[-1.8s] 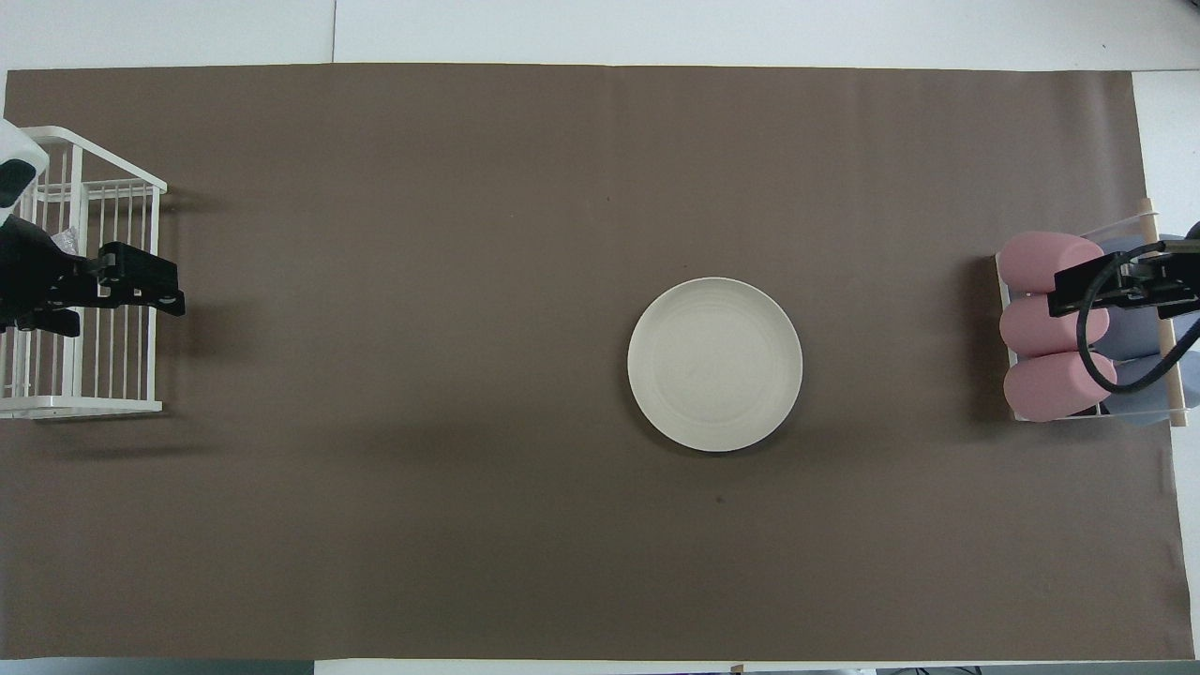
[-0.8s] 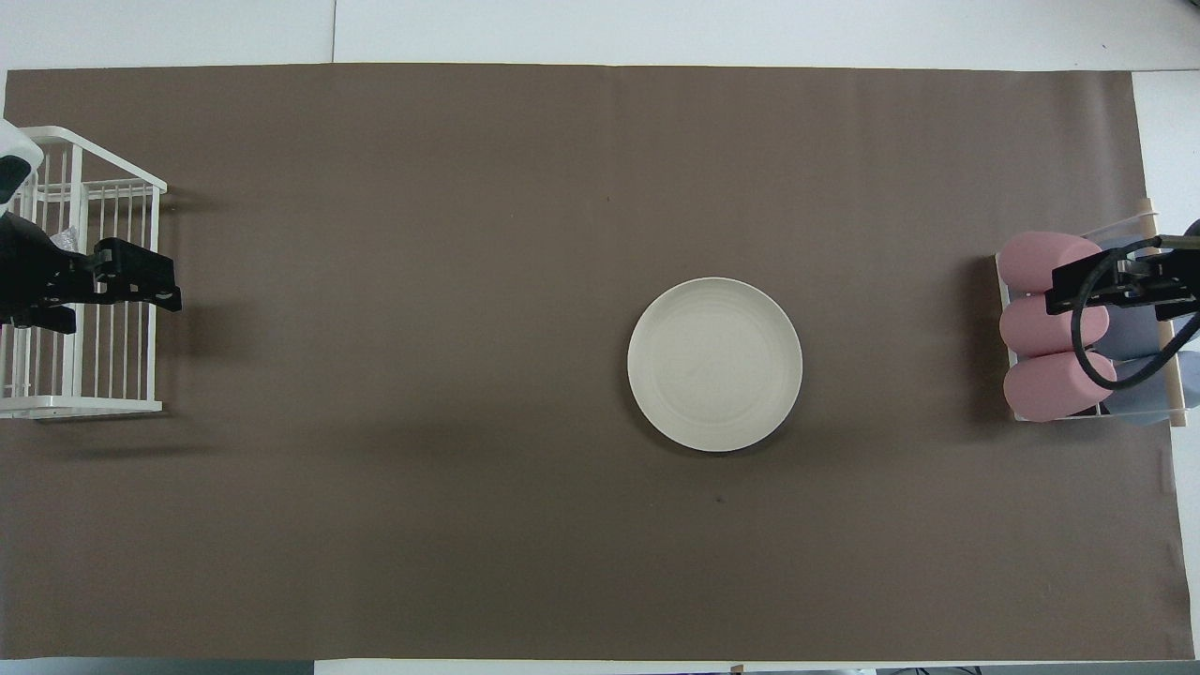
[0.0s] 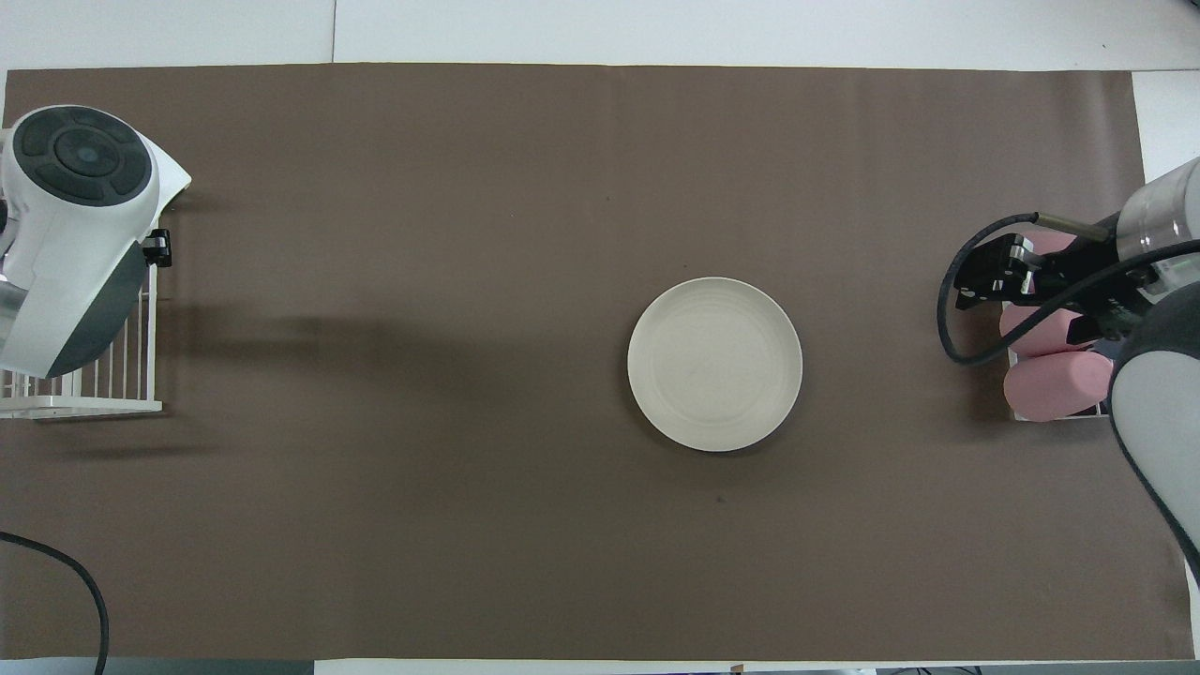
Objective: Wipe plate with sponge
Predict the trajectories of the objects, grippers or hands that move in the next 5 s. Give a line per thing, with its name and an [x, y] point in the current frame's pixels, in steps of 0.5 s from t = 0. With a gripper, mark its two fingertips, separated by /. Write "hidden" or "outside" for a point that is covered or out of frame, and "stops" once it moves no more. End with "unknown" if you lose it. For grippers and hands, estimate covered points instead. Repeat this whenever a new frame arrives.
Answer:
silver mesh sponge: hidden hidden hidden hidden hidden [223, 315] [367, 367] [429, 402] [463, 414] stops
robot's left gripper: [121, 264]/[13, 265] [103, 271]/outside [74, 269]/[32, 267] [41, 254]/[36, 254] [108, 253]/[104, 254] [235, 277]/[232, 280] [346, 348]/[345, 350] [410, 385]/[409, 387] [441, 402]/[441, 404] stops
robot's right gripper: [1065, 330]/[961, 298] [1039, 357]/[944, 301] [973, 404]/[886, 337] [928, 423]/[857, 342] [815, 446]/[768, 350] [774, 438]/[739, 338] [673, 463]/[657, 364] [581, 453]/[578, 353] [526, 476]/[517, 380] [512, 488]/[504, 394] [508, 493]/[501, 414]

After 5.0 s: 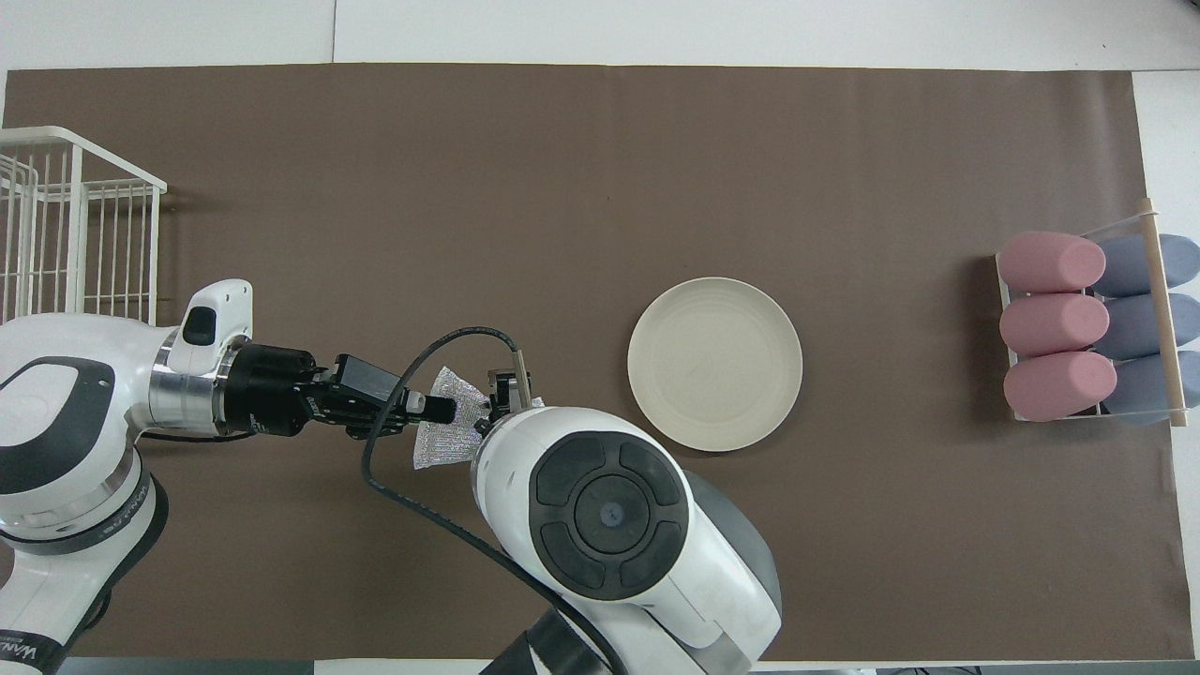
silver mesh sponge: [463, 420] [458, 428] [457, 431] [506, 401] [587, 381] [663, 371] [668, 384] [705, 377] [726, 373] [747, 368] [747, 369]
robot's left gripper: [446, 409]/[446, 411] [447, 415]/[447, 417] [444, 410]/[445, 422] [426, 394]/[429, 431] [416, 398]/[404, 429] [371, 407]/[343, 429] [332, 414]/[286, 425] stops
robot's right gripper: [508, 490]/[501, 415] [498, 445]/[498, 435] [499, 446]/[498, 439] [526, 432]/[526, 425] [648, 358]/[647, 352] [686, 369]/[684, 364] [688, 382]/[686, 377] [717, 376]/[715, 372] [749, 367]/[747, 363] [775, 360]/[772, 356] [738, 365]/[736, 361]

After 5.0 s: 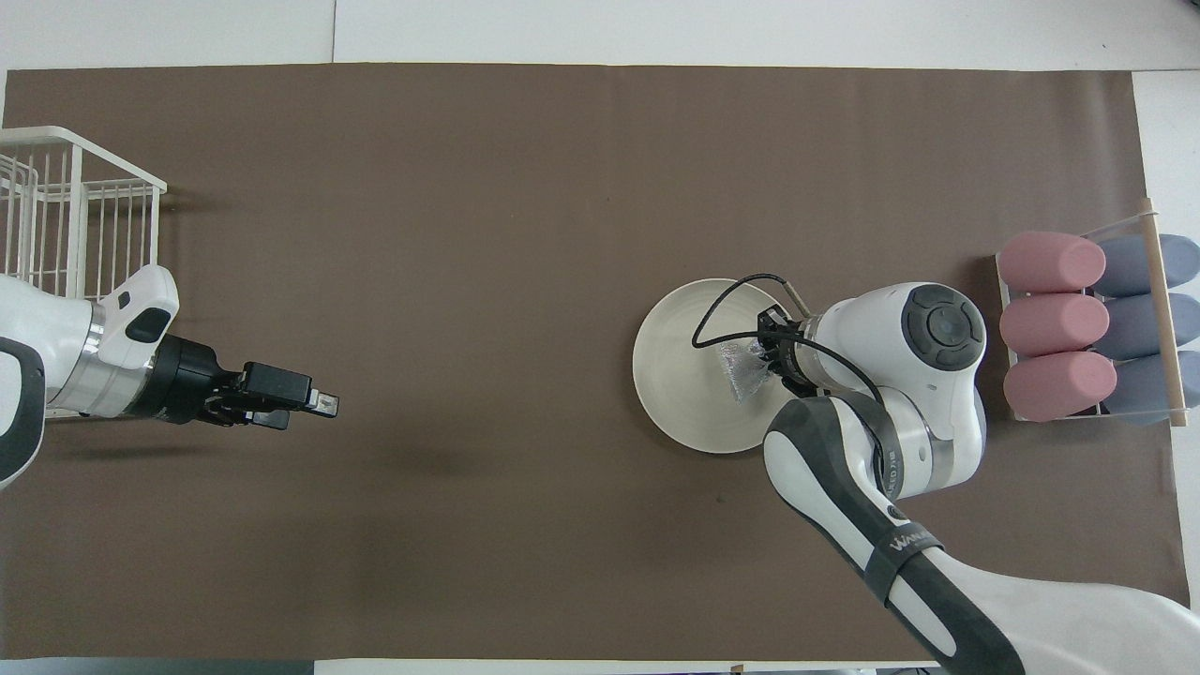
silver mesh sponge: [746, 369] [676, 376] [727, 364] [740, 361] [693, 375] [657, 389] [644, 389] [601, 367] hidden hidden hidden
robot's left gripper: [329, 406]/[282, 419] [328, 405]/[282, 417] [328, 403]/[281, 416] [328, 401]/[281, 415] [328, 401]/[281, 415] [328, 401]/[281, 415] [329, 401]/[282, 415] [339, 385]/[296, 402] [394, 363]/[369, 383] [447, 372]/[428, 385] [453, 376]/[437, 387]
robot's right gripper: [732, 366]/[730, 362] [693, 379]/[691, 374] [745, 354]/[742, 350] [762, 348]/[760, 344] [703, 376]/[701, 371] [681, 387]/[679, 382] [666, 386]/[664, 381] [631, 366]/[630, 361] [548, 390]/[546, 384] [515, 412]/[514, 406] [515, 410]/[514, 404]

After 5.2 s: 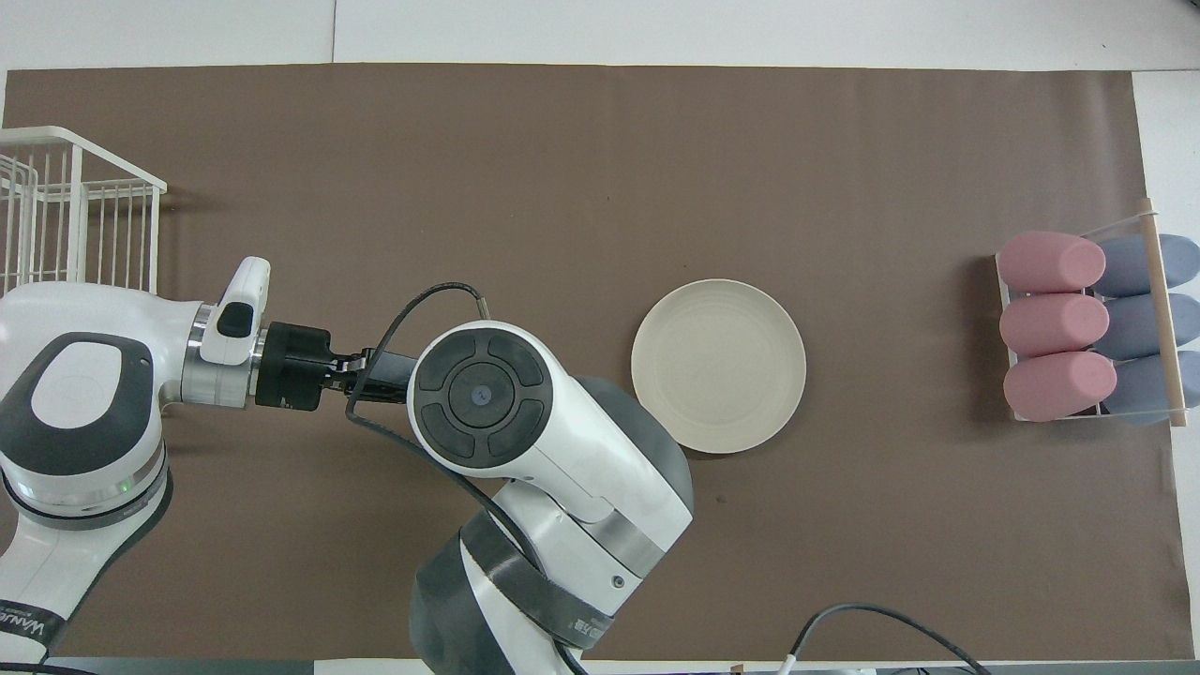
silver mesh sponge: hidden hidden [476, 405] [445, 409] [402, 414] [313, 418] [209, 396] [119, 320] hidden hidden hidden
robot's left gripper: [459, 382]/[447, 389] [457, 388]/[456, 389] [455, 386]/[454, 387] [424, 392]/[423, 392] [396, 388]/[393, 388] [311, 397]/[308, 398] [218, 379]/[215, 378] [144, 304]/[142, 303] [72, 249]/[69, 249] [73, 245]/[70, 244] [93, 248]/[52, 237]
robot's right gripper: [515, 410]/[514, 404] [518, 406]/[517, 399] [535, 412]/[528, 356] [672, 383]/[629, 304] [876, 373]/[793, 313] [1047, 362]/[945, 341] [1130, 344]/[1029, 339] [1126, 310]/[1026, 308] [1131, 309]/[1030, 306] [1136, 298]/[1036, 294] [1137, 299]/[1037, 295]

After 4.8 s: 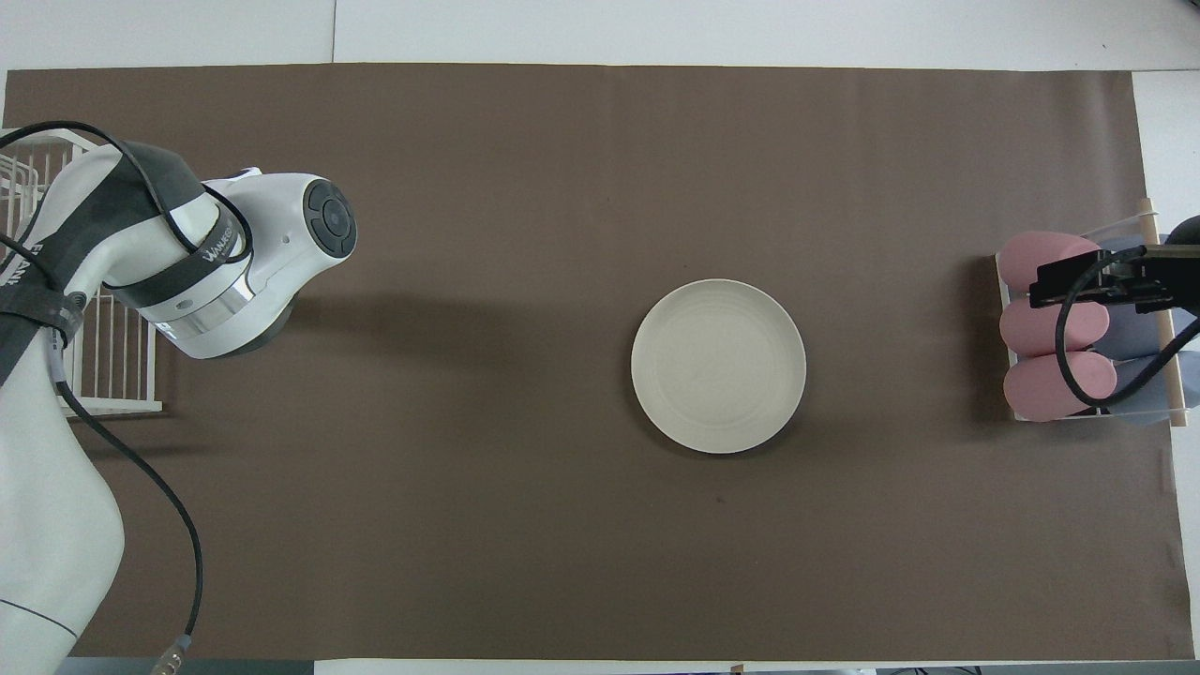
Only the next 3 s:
robot's left gripper: [84, 246]/[62, 239] [117, 253]/[36, 230] [128, 251]/[25, 233] [153, 248]/[47, 260] [128, 308]/[19, 331] [162, 322]/[56, 339] [179, 318]/[79, 337]
robot's right gripper: [1137, 299]/[1037, 294] [1139, 298]/[1038, 294] [1171, 293]/[1069, 291] stops

